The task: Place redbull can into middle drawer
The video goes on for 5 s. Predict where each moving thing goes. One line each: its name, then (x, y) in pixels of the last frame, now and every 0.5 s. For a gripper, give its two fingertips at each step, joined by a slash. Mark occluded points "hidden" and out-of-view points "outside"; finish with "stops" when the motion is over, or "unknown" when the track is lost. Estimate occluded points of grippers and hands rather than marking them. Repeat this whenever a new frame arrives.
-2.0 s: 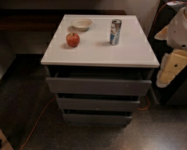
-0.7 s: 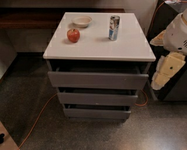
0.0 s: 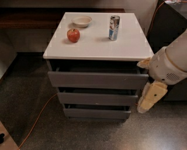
robot gripper: (138, 65)/(140, 112) (130, 76)/(130, 123) (124, 83)/(122, 128) (118, 89)/(115, 131) (114, 92)/(111, 133) (112, 94)/(108, 133) (110, 96)/(106, 132) (110, 98)/(106, 130) (112, 96)/(109, 126) (114, 93)/(111, 120) (114, 90)/(111, 115)

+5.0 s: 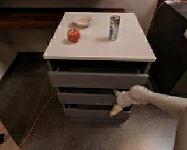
robot gripper: (114, 90)/(111, 115) (113, 90)/(110, 111) (111, 93)/(109, 105) (111, 94)/(109, 103) (110, 95)/(110, 101) stops

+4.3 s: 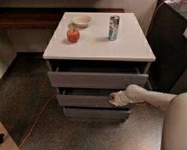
gray drawer: (97, 98) (97, 98) (97, 98) (97, 99) (97, 100) (97, 102) stops
robot gripper: (110, 95)/(110, 101) (110, 95)/(109, 101) (110, 96)/(109, 102) (109, 98)/(108, 103) (109, 100)/(108, 105) (106, 105)/(103, 119) (104, 110)/(102, 122) (103, 114)/(102, 121) (103, 118)/(103, 120) (104, 113)/(101, 123) (107, 104)/(102, 122)

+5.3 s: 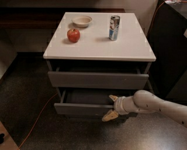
gray drawer: (97, 103) (97, 103) (97, 103) (97, 103) (97, 103) (97, 103) (97, 104) (97, 105) (97, 107) (97, 109) (97, 111)
robot gripper: (109, 96)/(103, 120) (106, 98)/(104, 107) (105, 98)/(105, 101) (105, 97)/(105, 99) (105, 97)/(105, 99) (105, 99)/(105, 101) (106, 102)/(105, 104) (106, 104)/(105, 106) (105, 108)/(105, 110) (104, 112)/(104, 114) (103, 116)/(103, 117)

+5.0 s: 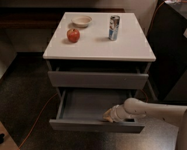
robot gripper: (103, 116)/(103, 117) (102, 119)/(101, 121) (100, 118)/(100, 120) (98, 115)/(98, 117) (99, 104)/(96, 120) (102, 91)/(96, 123) (103, 82)/(97, 117) (102, 73)/(95, 107) (101, 68)/(94, 103) (102, 65)/(95, 99) (108, 55)/(99, 86)

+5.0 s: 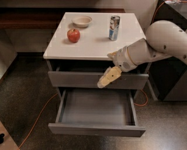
Red Bull can: (114, 28) (114, 28) (114, 28) (114, 28) (114, 28) (114, 28) (114, 28) (114, 28) (114, 28) (114, 27) (111, 25)
robot gripper: (108, 55)/(99, 86) (114, 47)/(100, 73) (117, 41)/(102, 63) (120, 36)/(104, 56) (120, 29)/(106, 47) (118, 24)/(105, 40) (117, 20)/(104, 34) (114, 18)/(104, 30) (111, 18)/(105, 25) (110, 19)/(106, 23) (108, 17)/(104, 21)

